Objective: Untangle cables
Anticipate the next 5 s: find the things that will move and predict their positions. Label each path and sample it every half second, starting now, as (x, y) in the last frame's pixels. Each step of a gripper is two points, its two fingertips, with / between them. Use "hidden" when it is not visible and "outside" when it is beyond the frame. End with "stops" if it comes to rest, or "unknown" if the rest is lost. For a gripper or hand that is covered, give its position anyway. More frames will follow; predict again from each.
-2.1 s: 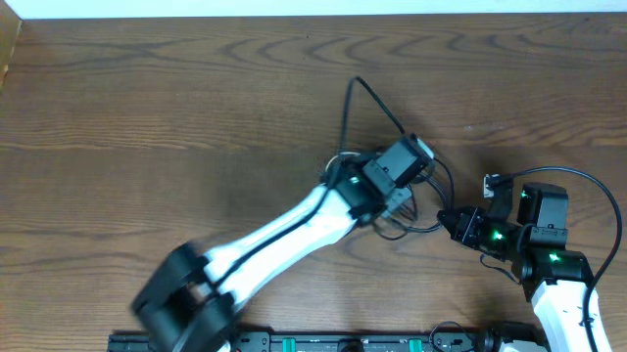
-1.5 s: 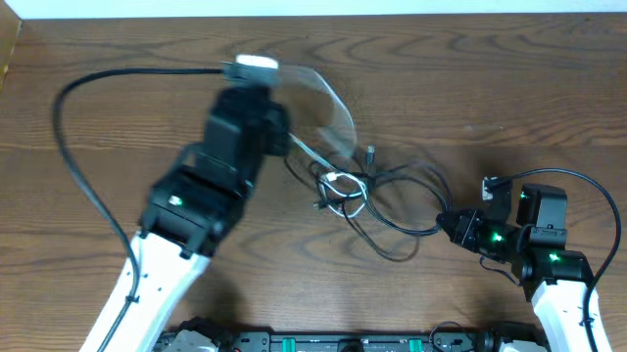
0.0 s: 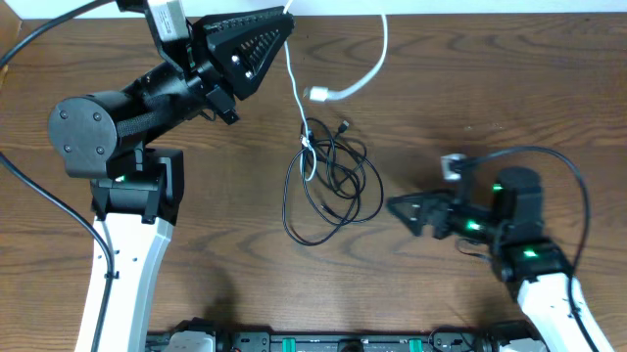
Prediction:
white cable: (328, 78) (327, 84) (325, 90) (336, 110) (314, 143) (334, 154) (321, 138) (312, 116) (305, 101) (301, 106) (300, 106)
black cable: (332, 182) (334, 185) (335, 188) (402, 178) (378, 180) (382, 185) (403, 193) (413, 198) (402, 203) (394, 209) (394, 209)
robot's left gripper: (290, 20)/(290, 22) (292, 24)/(293, 26) (296, 32)/(296, 33) (264, 56)/(264, 57) (263, 110)/(264, 110) (301, 132)/(303, 133) (294, 114)/(295, 115) (241, 74)/(243, 74) (255, 56)/(257, 56) stops
robot's right gripper: (383, 202)/(406, 197) (330, 191)/(363, 182) (325, 174)/(326, 174) (445, 155)/(445, 155) (379, 166)/(379, 166) (387, 175)/(387, 175) (446, 187)/(451, 189) (420, 177)/(457, 197) (363, 180)/(392, 167) (351, 172)/(383, 153) (333, 191)/(356, 172)

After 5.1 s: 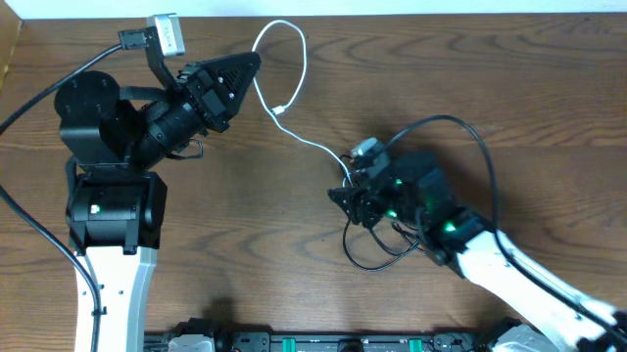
white cable: (300, 106) (298, 105) (324, 118) (349, 128) (380, 130) (396, 126) (377, 122) (353, 131) (309, 194) (302, 213) (298, 229)
black cable: (394, 209) (392, 211) (396, 215) (401, 219) (412, 216) (424, 210) (421, 213) stops
robot's left gripper: (257, 57)/(258, 57) (257, 57)/(258, 57) (262, 80)/(263, 80) (268, 87)/(269, 87) (304, 101)/(305, 101) (311, 103)/(312, 103) (312, 104)/(314, 104) (316, 114)/(318, 115) (280, 156)/(281, 156) (238, 157)/(280, 147) (171, 167)/(207, 137)
robot's right gripper: (330, 192)/(348, 176) (339, 178)/(339, 178) (373, 163)/(373, 163) (423, 157)/(423, 157) (478, 104)/(478, 104) (443, 113)/(443, 113) (402, 126)/(402, 126) (389, 119)/(389, 119) (310, 164)/(310, 164) (304, 174)/(304, 174) (298, 209)/(299, 208)

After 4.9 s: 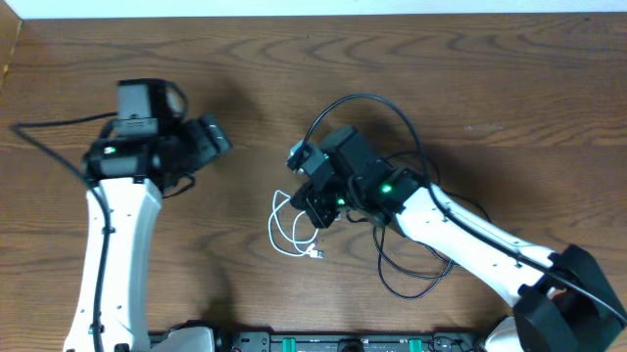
white cable: (297, 229) (302, 229) (300, 236) (300, 229) (332, 181) (472, 59) (598, 90) hidden hidden hidden hidden
robot's left gripper: (183, 161)/(221, 135) (164, 172)/(197, 139) (164, 172)/(197, 139) (164, 172)/(198, 139) (166, 173)/(199, 140) (172, 182)/(206, 149) (232, 171)/(274, 162) (273, 166)/(318, 172) stops
robot's right gripper: (294, 203)/(294, 203) (301, 221)/(321, 205) (309, 228)/(335, 214) (319, 226)/(319, 226) (325, 144)/(325, 144) (527, 40)/(527, 40) outside outside outside outside outside

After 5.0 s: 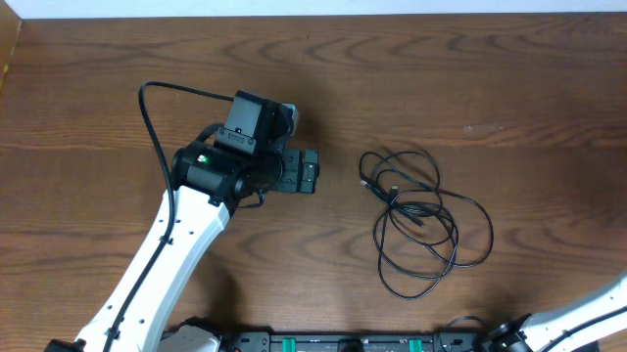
white cable: hidden hidden (625, 180) (625, 194) (625, 207) (616, 204) (604, 213) stops
black cable: (418, 216) (418, 216) (418, 216) (418, 216) (418, 216) (418, 216) (418, 216) (418, 216) (415, 212) (408, 202) (384, 170)
robot's left gripper: (272, 164)/(319, 170) (273, 160)/(320, 166) (273, 160)/(320, 166) (273, 160)/(320, 166) (273, 160)/(320, 166) (274, 158)/(321, 164) (274, 158)/(321, 164) (274, 158)/(321, 165) (213, 165)/(259, 146) (197, 175)/(239, 149) (196, 184)/(239, 158)
robot's right gripper: outside outside outside outside (623, 141)/outside outside outside (546, 113)/(587, 134) (439, 141)/(475, 131) (379, 194)/(394, 180) (351, 109)/(351, 109)

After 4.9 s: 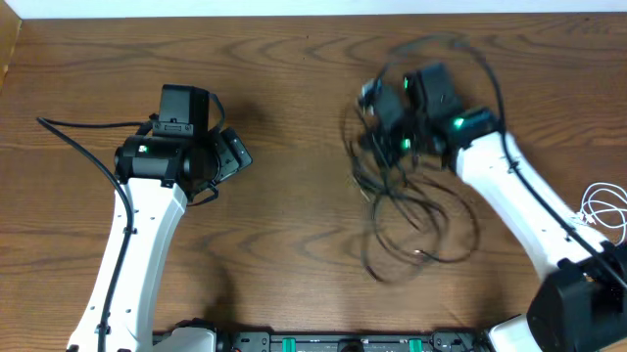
black cable: (402, 194) (363, 138) (388, 163) (368, 157) (379, 164) (360, 172) (322, 149) (309, 143) (297, 142) (294, 147) (300, 154)
robot's left gripper: (196, 181)/(239, 155) (196, 183)/(239, 157) (251, 164)/(292, 161) (299, 151)/(327, 163) (343, 135)/(378, 158) (361, 130)/(363, 131) (306, 98)/(307, 98) (314, 77)/(316, 77) (318, 75)/(320, 75) (332, 73)/(333, 73) (338, 83)/(339, 83)
robot's right gripper: (358, 132)/(358, 132) (365, 102)/(365, 102) (370, 102)/(370, 102) (374, 106)/(374, 106) (378, 111)/(378, 111) (376, 119)/(376, 119) (409, 126)/(464, 119) (358, 154)/(399, 155) (334, 162)/(365, 166) (316, 146)/(344, 155) (324, 165)/(359, 178)

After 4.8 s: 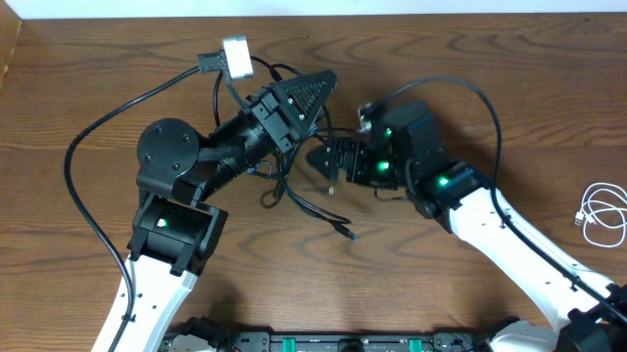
black cable: (297, 154) (305, 154) (323, 161) (355, 163) (338, 145) (321, 141) (304, 155) (299, 158) stops
robot's left gripper: (333, 75)/(334, 75) (344, 96)/(345, 97) (366, 116)/(367, 118) (298, 89)/(299, 90) (219, 70)/(220, 71) (150, 75)/(151, 75) (171, 81)/(172, 81) (239, 54)/(240, 54) (253, 50)/(253, 51) (252, 52)/(253, 52) (267, 74)/(267, 75)
robot's right gripper: (311, 159)/(344, 169) (348, 155)/(375, 173) (354, 140)/(354, 141) (452, 179)/(452, 179) (542, 182)/(542, 182) (581, 188)/(581, 188) (515, 129)/(547, 159) (416, 145)/(441, 157) (344, 166)/(371, 185) (280, 180)/(292, 191) (273, 162)/(281, 168)

